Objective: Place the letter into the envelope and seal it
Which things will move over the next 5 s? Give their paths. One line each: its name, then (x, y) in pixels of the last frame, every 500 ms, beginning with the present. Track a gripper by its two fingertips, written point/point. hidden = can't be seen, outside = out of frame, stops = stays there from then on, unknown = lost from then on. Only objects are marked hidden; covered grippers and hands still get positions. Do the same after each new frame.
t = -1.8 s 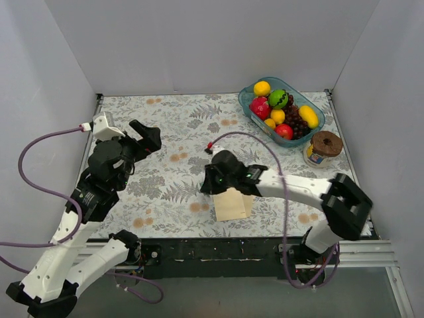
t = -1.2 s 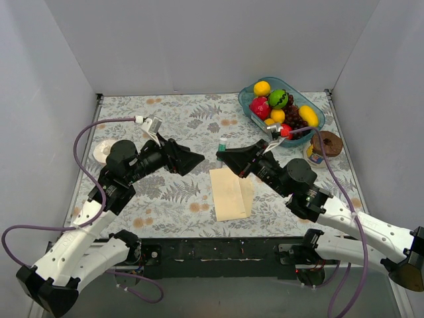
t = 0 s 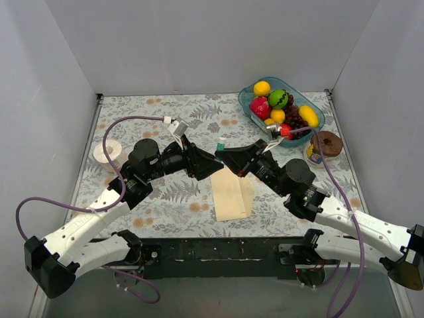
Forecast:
green and white glue stick: (220, 152) (220, 152) (219, 152) (219, 155) (219, 155) (225, 146) (252, 115) (249, 157) (246, 166) (248, 170) (250, 170)
robot's left gripper: (215, 157)/(223, 164) (219, 158)/(223, 162) (220, 161)/(222, 163) (218, 164)/(221, 166) (220, 165)/(222, 167) (219, 166)/(221, 168) (202, 179)/(204, 181) (171, 174)/(175, 172) (173, 172)/(176, 171) (169, 175)/(177, 174) (168, 175)/(183, 171)
robot's right gripper: (217, 150)/(218, 150) (217, 151)/(218, 150) (216, 151)/(218, 151) (215, 155)/(221, 151) (215, 154)/(222, 151) (217, 149)/(218, 149) (246, 114)/(248, 113) (247, 154)/(249, 153) (241, 165)/(243, 164) (246, 167)/(248, 167) (247, 168)/(249, 168)

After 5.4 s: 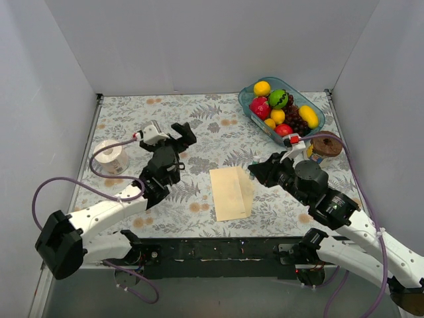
green and white glue stick: (254, 168) (247, 174) (241, 180) (236, 181) (236, 184) (236, 187) (236, 190) (239, 171) (241, 169) hidden hidden
robot's left gripper: (164, 134)/(186, 123) (168, 125)/(191, 120) (212, 144)/(226, 153) (226, 156)/(233, 164) (239, 163)/(246, 167) (243, 163)/(246, 164) (244, 177)/(245, 188) (232, 149)/(247, 153) (238, 152)/(251, 156) (247, 157)/(251, 158) (240, 157)/(251, 173)
robot's right gripper: (251, 165)/(253, 165) (253, 165)/(255, 164) (237, 178)/(238, 176) (231, 181)/(232, 178) (232, 176)/(233, 174) (234, 173)/(236, 172) (231, 192)/(231, 188) (236, 164)/(238, 162) (237, 166)/(239, 164) (238, 168)/(240, 166) (235, 175)/(236, 172)

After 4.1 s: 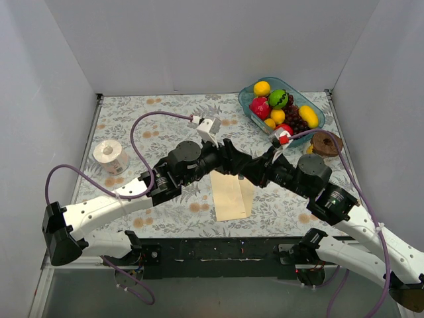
robot's left gripper: (240, 153)/(252, 157) (249, 158)/(252, 160) (234, 151)/(249, 164) (234, 144)/(252, 151) (228, 142)/(244, 147) (246, 150)/(249, 151) (248, 158)/(251, 161) (227, 134)/(243, 144) (233, 140)/(250, 148) (248, 148)/(251, 150) (246, 152)/(250, 158)
robot's right gripper: (237, 166)/(239, 164) (238, 170)/(240, 168) (237, 164)/(238, 161) (238, 156)/(240, 155) (236, 163)/(238, 161) (235, 164)/(237, 162) (235, 172)/(236, 169) (238, 159)/(240, 157) (237, 158)/(239, 156) (239, 158)/(241, 156) (238, 166)/(239, 163)

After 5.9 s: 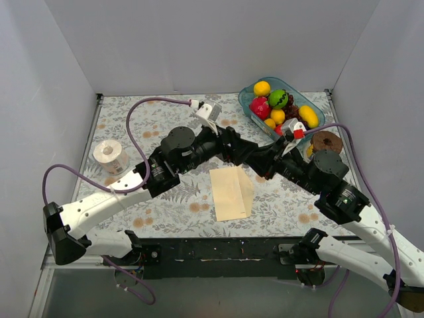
green and white glue stick: hidden (250, 162) (247, 165) (246, 150) hidden hidden hidden hidden hidden hidden hidden
robot's left gripper: (241, 136)/(258, 144) (256, 146)/(259, 148) (240, 137)/(246, 160) (237, 129)/(254, 139) (244, 135)/(255, 139) (250, 136)/(257, 138) (255, 137)/(258, 139) (259, 143)/(262, 146) (255, 144)/(259, 147) (254, 145)/(258, 148) (249, 160)/(250, 164)
robot's right gripper: (241, 154)/(244, 152) (242, 158)/(244, 156) (251, 159)/(252, 156) (244, 153)/(246, 151) (248, 147)/(250, 145) (246, 148)/(248, 146) (245, 147)/(247, 145) (234, 156)/(239, 152) (237, 159)/(244, 151) (242, 156)/(245, 153) (236, 172)/(237, 167)

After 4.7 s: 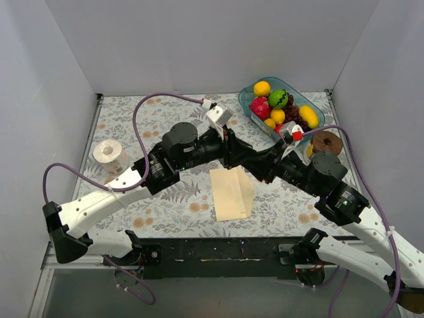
green and white glue stick: hidden hidden (250, 152) hidden hidden (254, 163) (252, 177) (244, 165) hidden hidden hidden
robot's left gripper: (253, 149)/(257, 152) (248, 151)/(251, 175) (234, 128)/(249, 137) (249, 135)/(260, 139) (254, 137)/(260, 139) (269, 164)/(269, 171) (273, 175)/(264, 202) (248, 142)/(260, 165) (242, 128)/(259, 134) (252, 135)/(257, 137) (260, 134)/(265, 137)
robot's right gripper: (240, 159)/(243, 156) (236, 175)/(236, 169) (241, 157)/(243, 153) (240, 149)/(243, 146) (242, 150)/(245, 147) (244, 174)/(244, 168) (239, 186)/(238, 179) (239, 166)/(240, 161) (239, 152)/(241, 148) (240, 151)/(243, 147) (241, 147)/(244, 144)

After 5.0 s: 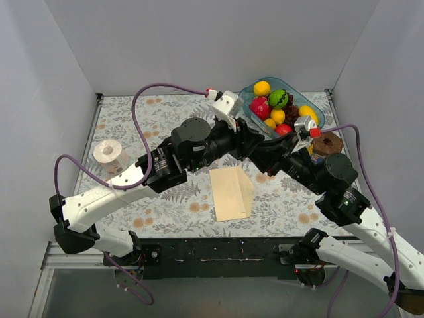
green and white glue stick: hidden hidden (260, 178) (246, 178) hidden hidden hidden hidden hidden (258, 175) (248, 168)
robot's left gripper: (260, 134)/(265, 137) (271, 156)/(273, 162) (278, 180)/(276, 188) (281, 171)/(270, 207) (234, 126)/(252, 139) (255, 134)/(267, 139) (251, 134)/(266, 140) (256, 138)/(261, 140) (261, 152)/(264, 157) (275, 177)/(275, 188) (246, 145)/(257, 176)
robot's right gripper: (241, 147)/(244, 144) (243, 168)/(243, 162) (244, 188)/(242, 181) (235, 186)/(233, 180) (236, 163)/(237, 158) (237, 157)/(239, 152) (240, 152)/(242, 148) (240, 152)/(242, 149) (237, 166)/(238, 161) (243, 191)/(240, 184) (237, 169)/(237, 163)

